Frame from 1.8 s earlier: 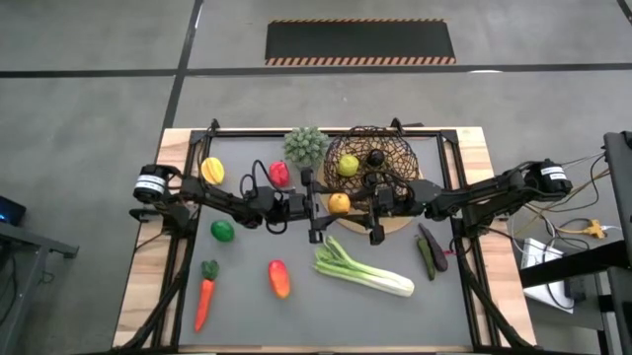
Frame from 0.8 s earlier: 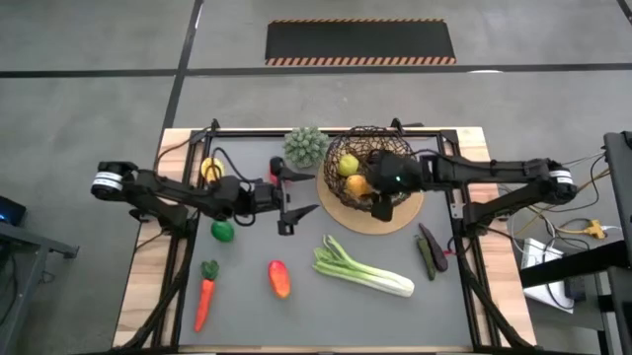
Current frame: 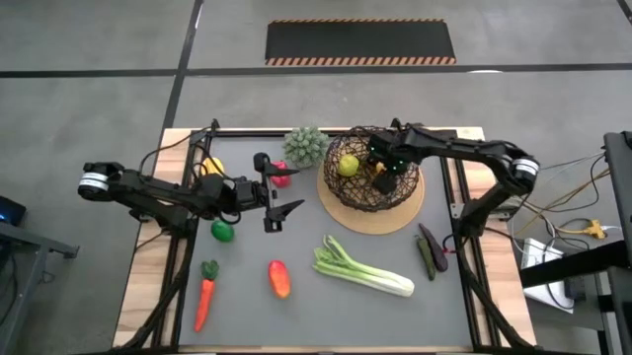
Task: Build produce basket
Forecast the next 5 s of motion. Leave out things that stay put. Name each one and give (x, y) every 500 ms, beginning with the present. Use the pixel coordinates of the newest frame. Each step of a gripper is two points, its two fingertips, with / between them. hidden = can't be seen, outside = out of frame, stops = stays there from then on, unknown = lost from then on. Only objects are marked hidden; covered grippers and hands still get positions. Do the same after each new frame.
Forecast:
robot's left gripper: (300, 171)/(304, 198) (299, 171)/(304, 198) (301, 172)/(306, 198) (300, 172)/(306, 198) (300, 171)/(306, 198) (300, 170)/(306, 196) (300, 170)/(306, 196) (300, 170)/(306, 196) (301, 171)/(308, 197) (320, 174)/(327, 199) (337, 162)/(345, 184)
robot's right gripper: (386, 178)/(392, 170) (389, 181)/(396, 170) (385, 174)/(394, 162) (357, 170)/(363, 157) (351, 164)/(355, 149) (350, 171)/(354, 157) (346, 178)/(352, 159) (349, 173)/(354, 159) (349, 179)/(352, 162) (354, 179)/(357, 160) (353, 183)/(356, 163)

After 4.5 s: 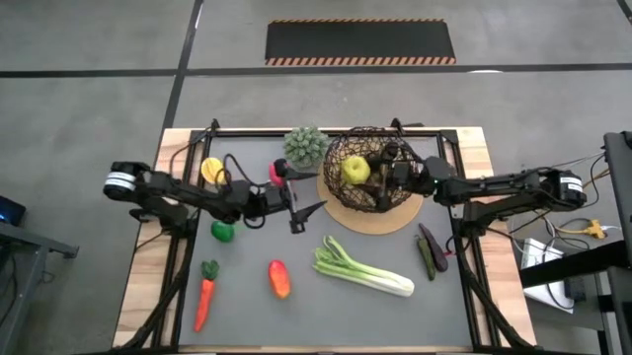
robot's left gripper: (320, 174)/(327, 199) (337, 162)/(345, 184) (347, 164)/(354, 186) (348, 168)/(354, 186) (347, 168)/(352, 185) (346, 173)/(351, 190) (346, 172)/(351, 189) (345, 171)/(351, 189) (338, 166)/(344, 190) (313, 159)/(320, 185) (305, 159)/(313, 185)
robot's right gripper: (354, 179)/(357, 160) (353, 183)/(356, 163) (353, 182)/(356, 162) (353, 187)/(356, 162) (354, 186)/(358, 162) (363, 189)/(365, 164) (358, 191)/(359, 166) (355, 188)/(356, 169) (359, 178)/(362, 161) (354, 170)/(361, 156) (353, 169)/(361, 157)

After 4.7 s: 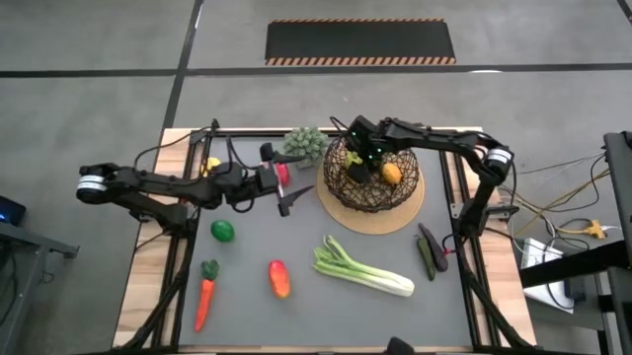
red bell pepper: (279, 174) (279, 174) (279, 174) (279, 174) (279, 174) (280, 174) (281, 174) (283, 174) (291, 185) (316, 212) (332, 215)
robot's left gripper: (307, 159)/(314, 185) (305, 159)/(313, 185) (305, 160)/(312, 185) (302, 165)/(310, 187) (274, 165)/(291, 174) (269, 168)/(287, 173) (271, 170)/(289, 174) (273, 171)/(287, 175) (282, 183)/(293, 193) (310, 206)/(313, 225) (325, 209)/(328, 228)
robot's right gripper: (353, 168)/(361, 156) (352, 170)/(360, 156) (349, 166)/(359, 152) (362, 165)/(372, 150) (369, 175)/(376, 157) (369, 179)/(375, 161) (369, 180)/(376, 162) (369, 180)/(375, 162) (364, 185)/(369, 166) (350, 206)/(347, 185) (350, 216)/(345, 194)

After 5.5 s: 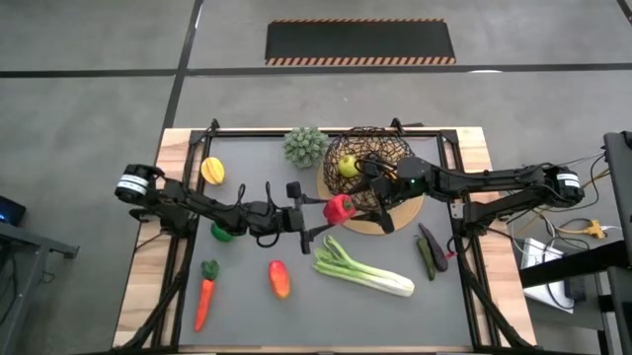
red bell pepper: (340, 209) (344, 202) (349, 195) (354, 187) (368, 170) (367, 175) (373, 176) stops
robot's left gripper: (331, 203)/(335, 222) (331, 203)/(335, 222) (330, 198)/(335, 219) (325, 193)/(332, 218) (322, 188)/(330, 213) stops
robot's right gripper: (351, 216)/(345, 195) (349, 212)/(345, 196) (348, 210)/(346, 197) (357, 191)/(360, 178) (369, 173)/(375, 164) (367, 177)/(374, 169) (374, 178)/(381, 170) (372, 181)/(383, 169) (374, 177)/(386, 163) (378, 190)/(389, 174) (370, 234)/(375, 214)

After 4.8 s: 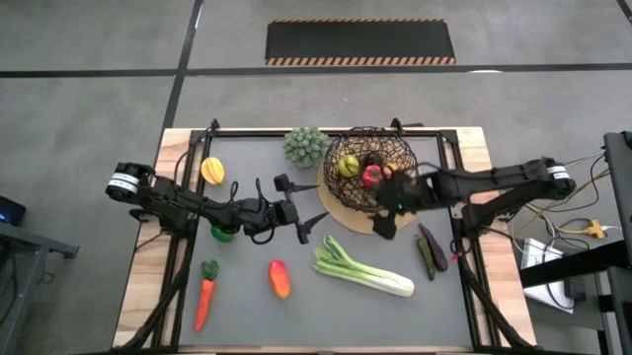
celery bunch: (361, 270) (361, 270) (361, 270) (361, 270) (361, 270) (359, 270) (351, 245) (351, 203) (355, 158) (347, 149) (343, 153)
robot's left gripper: (320, 187)/(328, 211) (321, 193)/(329, 218) (321, 206)/(327, 232) (321, 208)/(327, 234) (321, 208)/(327, 234) (316, 202)/(322, 229) (295, 188)/(304, 216) (284, 184)/(293, 212) stops
robot's right gripper: (369, 216)/(376, 197) (375, 261)/(378, 239) (368, 282)/(371, 261) (367, 286)/(370, 265) (368, 283)/(370, 269) (367, 280)/(368, 274) (365, 254)/(366, 250) (372, 199)/(375, 195) (368, 166)/(371, 164) (357, 164)/(361, 163) (352, 168)/(358, 166)

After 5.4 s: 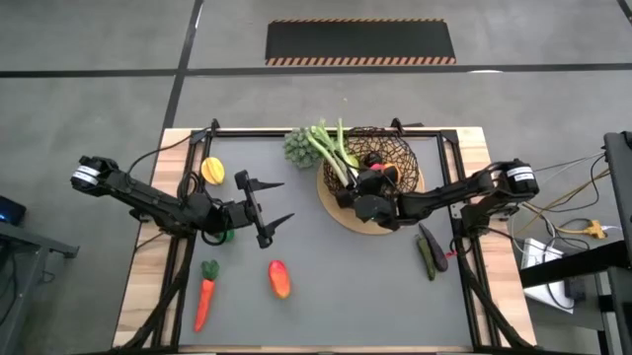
robot's left gripper: (284, 185)/(294, 213) (285, 184)/(294, 211) (270, 167)/(287, 187) (263, 161)/(282, 170) (225, 163)/(245, 165) (215, 165)/(232, 165) (202, 163)/(220, 163) (205, 166)/(222, 167) (211, 168)/(220, 168) (217, 168)/(218, 168) (232, 163)/(233, 163)
robot's right gripper: (348, 170)/(360, 164) (340, 191)/(343, 183) (357, 231)/(357, 229) (365, 229)/(365, 229) stops

